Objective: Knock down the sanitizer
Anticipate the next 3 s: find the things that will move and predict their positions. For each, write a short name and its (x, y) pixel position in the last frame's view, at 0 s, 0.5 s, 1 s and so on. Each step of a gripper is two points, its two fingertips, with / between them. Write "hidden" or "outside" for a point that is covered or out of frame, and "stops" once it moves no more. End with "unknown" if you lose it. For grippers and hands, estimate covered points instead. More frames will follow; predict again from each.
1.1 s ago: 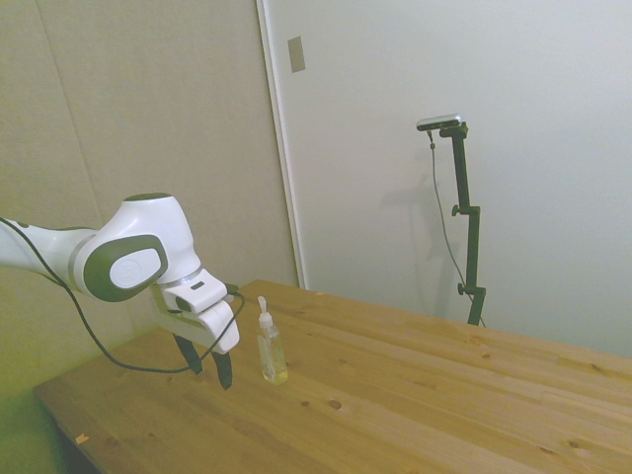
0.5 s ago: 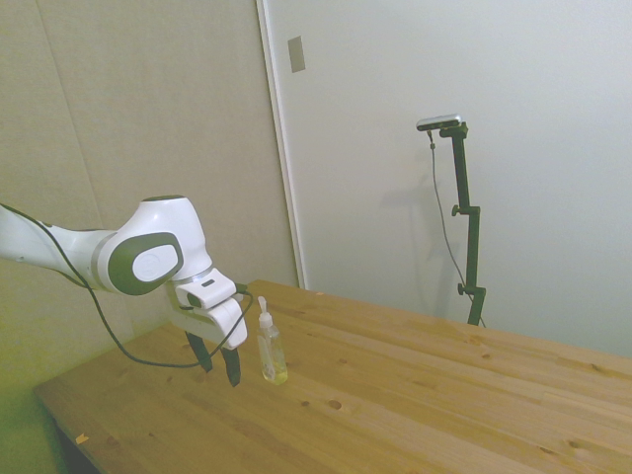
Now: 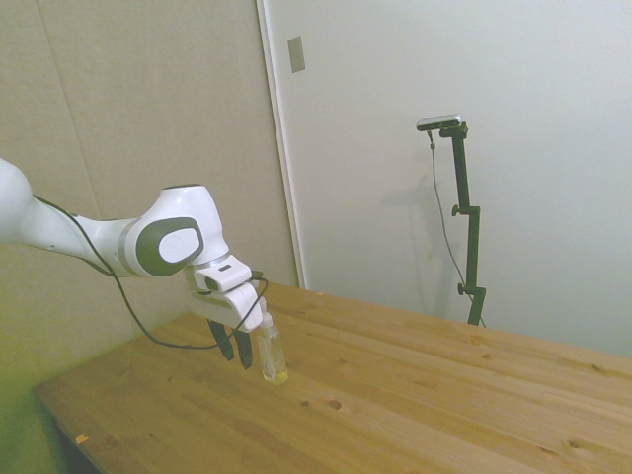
clear sanitizer pump bottle: (272, 350) (272, 350) (274, 349) (304, 349) stops
gripper: (249, 361)/(232, 353) (257, 356)/(249, 352) (264, 347)/(264, 347) (287, 332)/(287, 332) (305, 323)/(305, 323) (292, 326)/(291, 326) (278, 330)/(269, 327)

